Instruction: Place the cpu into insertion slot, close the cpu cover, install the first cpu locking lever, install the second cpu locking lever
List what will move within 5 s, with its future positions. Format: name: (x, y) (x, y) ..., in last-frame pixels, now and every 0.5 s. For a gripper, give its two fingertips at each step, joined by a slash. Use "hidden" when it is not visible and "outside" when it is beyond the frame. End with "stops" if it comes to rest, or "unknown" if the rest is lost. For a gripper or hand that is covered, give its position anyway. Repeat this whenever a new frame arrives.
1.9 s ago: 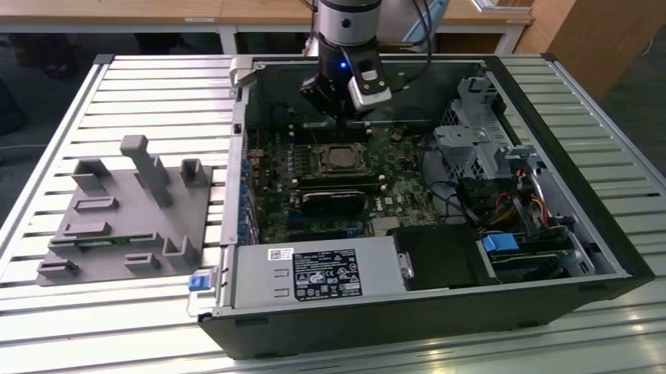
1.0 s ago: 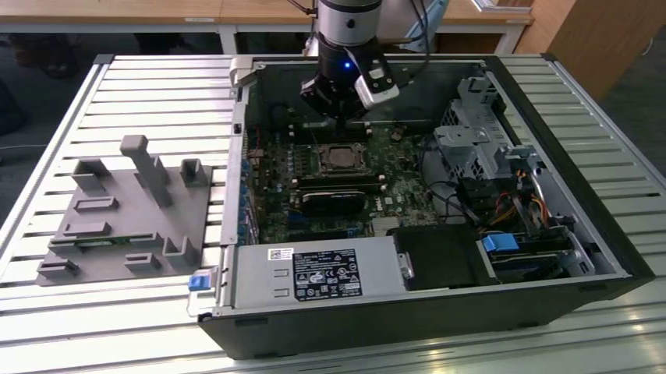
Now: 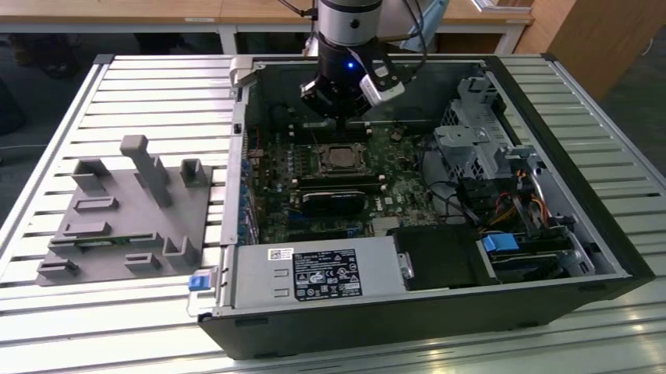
gripper: (340, 140)/(339, 140) (337, 140)/(336, 141) (332, 141)/(332, 141) (329, 141)/(328, 141) (325, 141)/(325, 141) (319, 141)/(318, 141) (315, 141)/(315, 141) (311, 141)/(310, 141) (307, 141)/(306, 141) stops

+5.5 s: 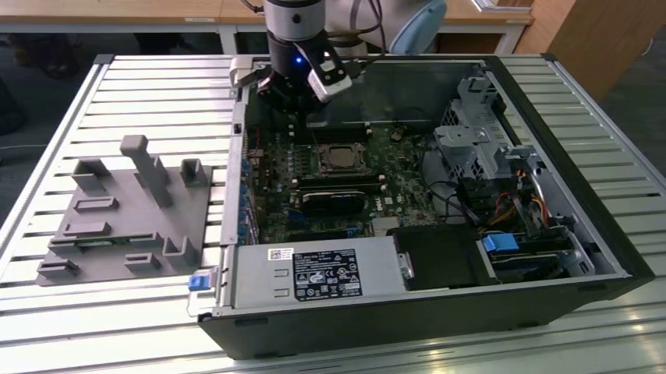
thin metal CPU locking lever: (314, 136) (314, 136) (314, 136) (314, 136) (318, 135) (321, 133) (329, 135) (336, 137) stops
gripper: (303, 136)/(303, 136) (303, 135)/(303, 135) (303, 134)/(302, 134) (304, 133)/(304, 133) (310, 133)/(309, 133) (318, 133)/(317, 133) (325, 132)/(324, 132) (326, 132)/(325, 132) (326, 132)/(325, 132) (328, 133)/(328, 133) (330, 135)/(330, 135)

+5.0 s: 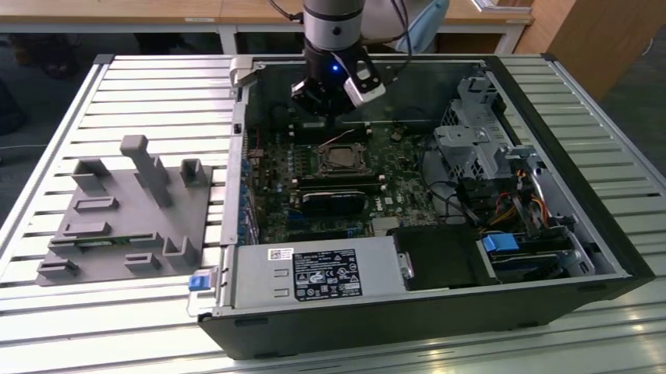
gripper: (330, 135)/(330, 135) (333, 137)/(332, 137) (336, 138)/(336, 138) (339, 139)/(338, 139) (341, 139)/(340, 139) (342, 140)/(342, 140) (344, 140)/(344, 140) (346, 141)/(345, 141) stops

